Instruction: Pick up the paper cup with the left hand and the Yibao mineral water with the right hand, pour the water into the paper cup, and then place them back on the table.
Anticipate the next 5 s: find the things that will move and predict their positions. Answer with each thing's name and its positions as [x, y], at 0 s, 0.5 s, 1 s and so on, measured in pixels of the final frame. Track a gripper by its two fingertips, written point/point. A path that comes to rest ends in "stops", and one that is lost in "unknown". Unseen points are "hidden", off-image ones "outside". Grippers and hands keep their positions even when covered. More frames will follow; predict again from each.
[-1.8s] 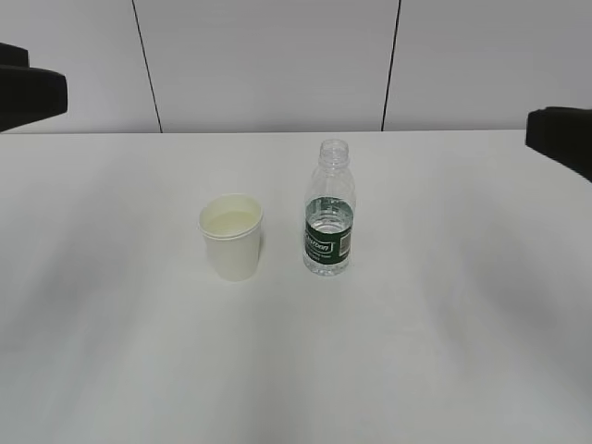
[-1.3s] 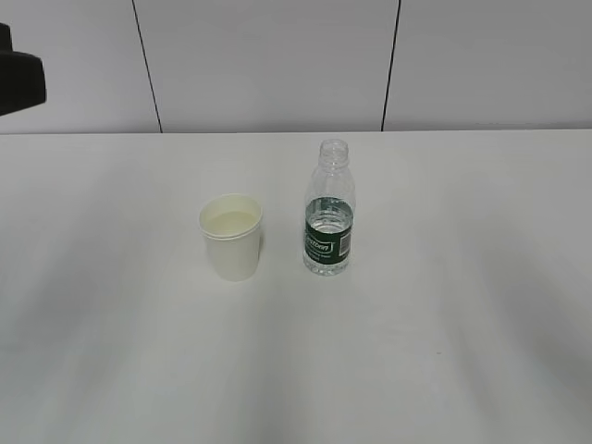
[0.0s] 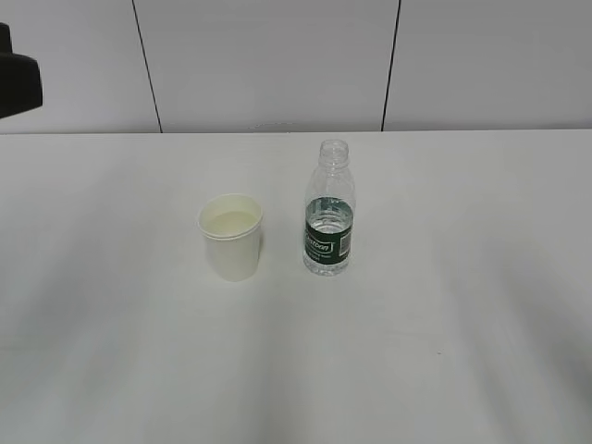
robot's left gripper: [9, 44]/[26, 71] outside/[22, 54] outside/[16, 43] outside outside outside outside outside stops

